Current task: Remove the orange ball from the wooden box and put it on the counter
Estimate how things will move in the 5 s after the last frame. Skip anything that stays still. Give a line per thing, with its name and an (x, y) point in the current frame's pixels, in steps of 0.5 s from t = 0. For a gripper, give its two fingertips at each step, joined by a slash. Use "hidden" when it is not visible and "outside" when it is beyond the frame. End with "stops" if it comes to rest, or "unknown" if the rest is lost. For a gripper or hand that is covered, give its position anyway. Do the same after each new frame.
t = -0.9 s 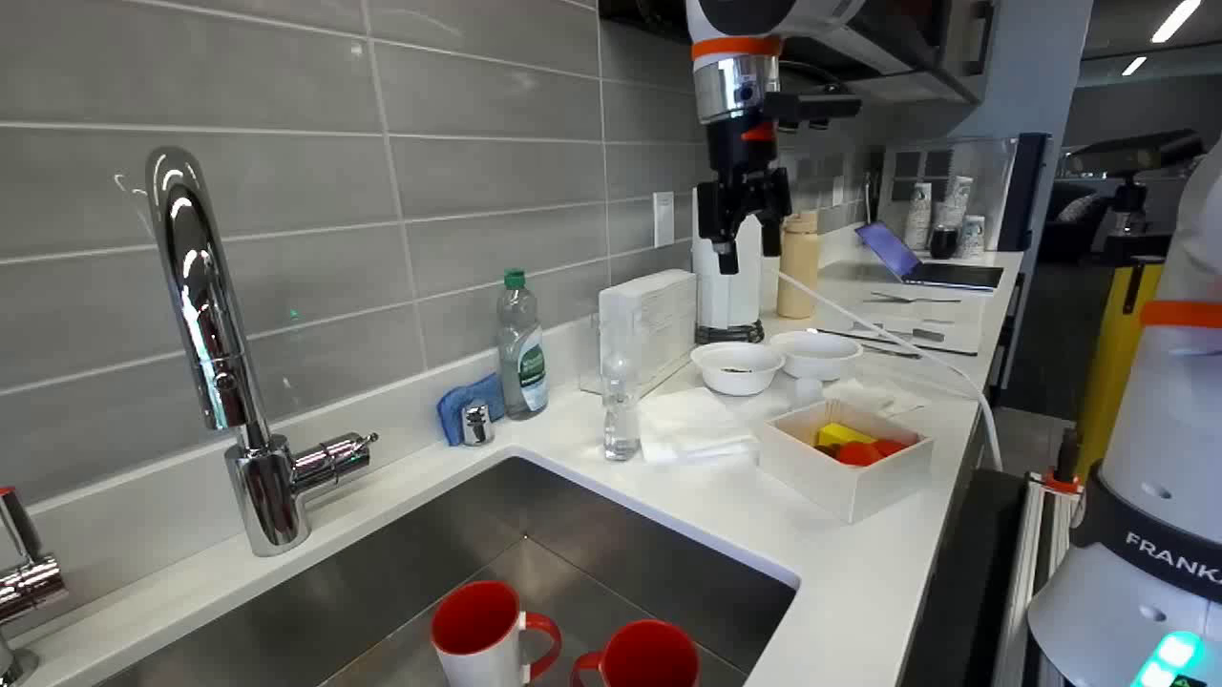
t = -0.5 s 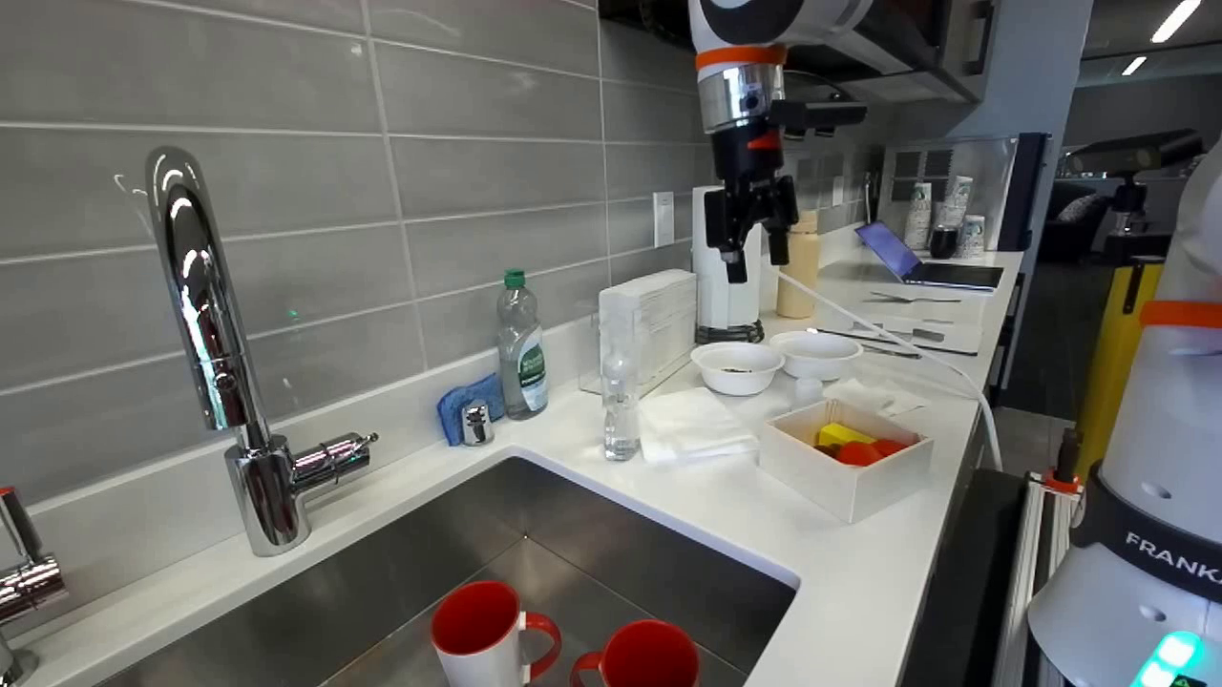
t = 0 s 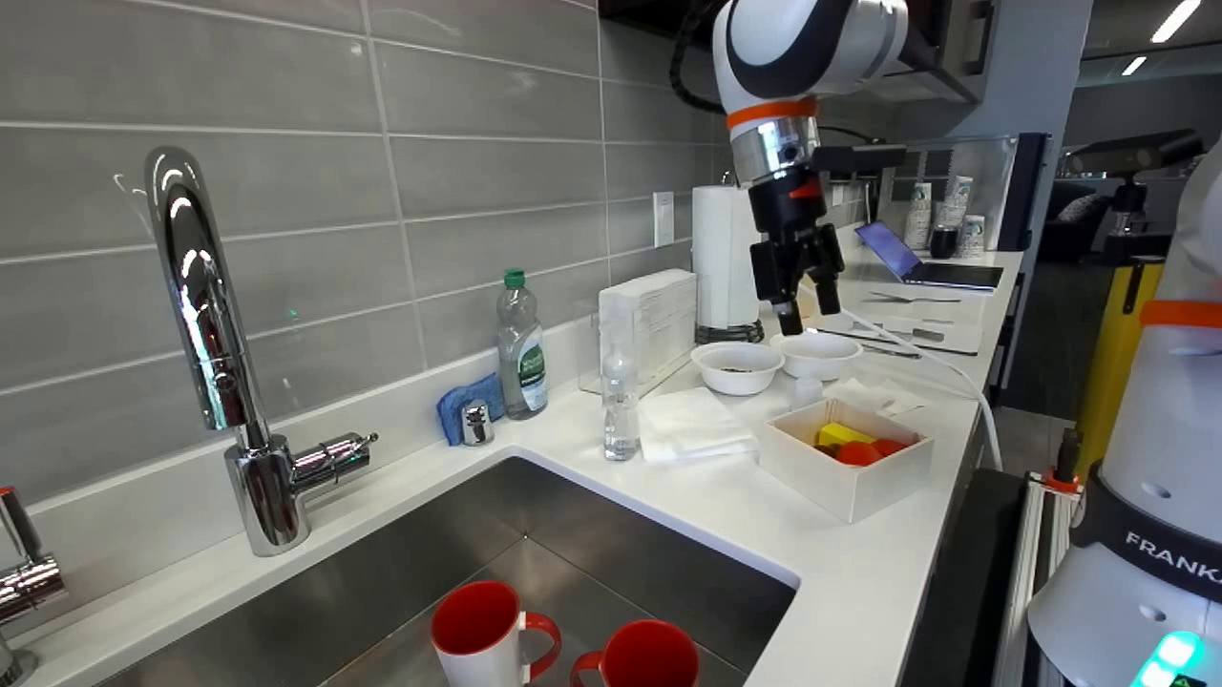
orange ball: (857, 460) (857, 460) (857, 460) (858, 459) (858, 459) (859, 458) (855, 455) (828, 424) (797, 400) (770, 401) (750, 403)
gripper: (828, 317)/(793, 336) (870, 366)/(836, 390) (874, 393)/(838, 419) (888, 418)/(852, 446) (885, 435)/(851, 464) (865, 449)/(853, 459) (859, 451)/(854, 456) (832, 420)/(827, 423) (794, 371)/(789, 373) (763, 344)/(757, 346) (776, 347)/(745, 354)

